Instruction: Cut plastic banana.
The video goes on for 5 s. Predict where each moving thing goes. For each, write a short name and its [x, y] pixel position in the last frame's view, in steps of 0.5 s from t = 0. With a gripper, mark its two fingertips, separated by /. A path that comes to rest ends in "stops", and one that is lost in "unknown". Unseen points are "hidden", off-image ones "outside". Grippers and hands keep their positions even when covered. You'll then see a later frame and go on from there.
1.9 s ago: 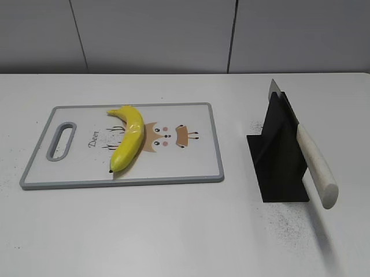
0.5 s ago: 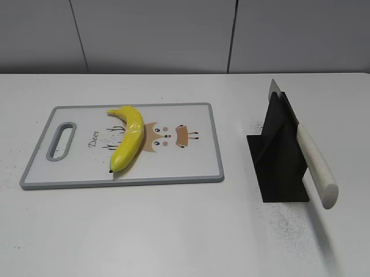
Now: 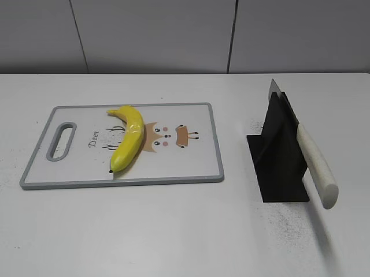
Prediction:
white-handled kitchen knife: [299, 134] [299, 134] [299, 134] [299, 134] [304, 136] [319, 104] [291, 67] [248, 42] [198, 63] [162, 82] [157, 81]
robot's left gripper: outside outside outside outside outside outside outside outside [32, 41]/[39, 72] [87, 49]/[87, 75] [101, 81]/[100, 96]
robot's right gripper: outside outside [306, 155]/[344, 154] [297, 182]/[323, 183] [308, 180]/[320, 181] [335, 135]/[348, 136] [306, 97]/[316, 94] [272, 66]/[279, 60] [236, 79]/[238, 73] [211, 90]/[210, 84] [204, 89]/[203, 82]

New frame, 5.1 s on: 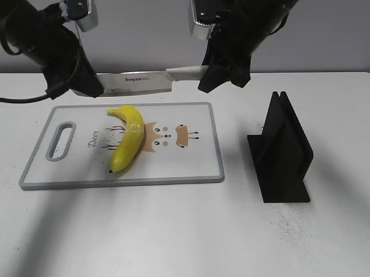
white-handled kitchen knife: [156, 81] [157, 114] [158, 123] [160, 99] [163, 76] [175, 60] [191, 47] [206, 54] [222, 66] [252, 68] [291, 54]
robot's left gripper: [101, 88]/[101, 94] [110, 120]/[110, 121] [115, 131]/[115, 132] [105, 100]/[105, 100] [90, 79]/[90, 79] [95, 66]/[93, 84] [45, 18]/[69, 34] outside/[6, 56] outside outside outside
robot's right gripper: [203, 91]/[202, 85] [200, 119]/[199, 114] [204, 139]/[203, 134] [209, 99]/[208, 93] [216, 89]/[215, 83] [217, 89]/[216, 83] [230, 67]/[232, 62] [227, 48]/[233, 46] [239, 90]/[247, 89] [266, 95]/[275, 94] [301, 82]/[312, 81]

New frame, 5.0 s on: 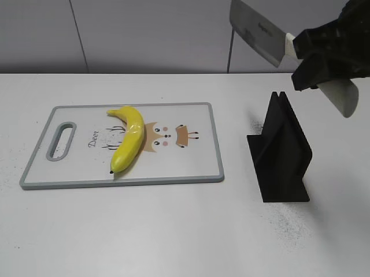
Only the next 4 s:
white-handled kitchen knife: [291, 54] [312, 99] [315, 107] [305, 122] [297, 130] stops
robot's right gripper: [301, 82]/[312, 81] [319, 126]/[330, 126] [316, 134]/[327, 135] [306, 148]/[317, 149] [289, 147]/[333, 150] [351, 194]/outside outside outside outside

